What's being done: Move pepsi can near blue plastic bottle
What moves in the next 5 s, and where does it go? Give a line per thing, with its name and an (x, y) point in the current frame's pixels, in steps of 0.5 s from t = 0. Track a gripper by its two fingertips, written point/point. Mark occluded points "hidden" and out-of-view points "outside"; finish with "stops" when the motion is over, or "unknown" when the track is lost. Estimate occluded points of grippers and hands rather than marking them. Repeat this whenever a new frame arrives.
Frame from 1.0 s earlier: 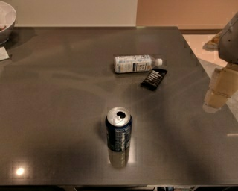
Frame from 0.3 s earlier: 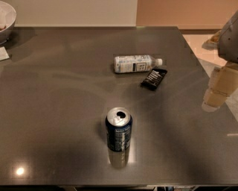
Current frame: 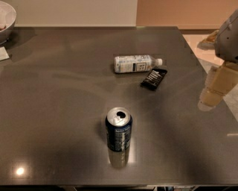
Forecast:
dark blue pepsi can: (119, 129) (119, 129) (119, 129) (119, 129) (119, 129) (119, 129) (119, 129) (119, 128) (120, 125) (126, 110) (131, 91)
robot gripper: (198, 46)/(202, 109) (178, 49)/(185, 112) (153, 57)/(165, 120) (137, 66)/(152, 129) (126, 76)/(144, 140) (117, 87)/(139, 151) (111, 95)/(135, 159) (109, 104)/(125, 149) (111, 108)/(120, 135) (120, 94)/(124, 118) (127, 75)/(128, 97)

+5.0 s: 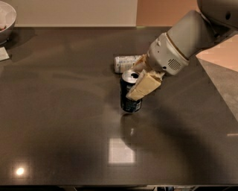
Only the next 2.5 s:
dark blue pepsi can: (131, 91) (128, 80) (125, 75) (124, 75) (125, 74) (126, 73)
robot gripper: (127, 75)/(128, 97) (126, 65)/(124, 84) (123, 61)/(120, 77) (122, 61)/(118, 76) (123, 61)/(119, 75) (124, 60)/(120, 74)

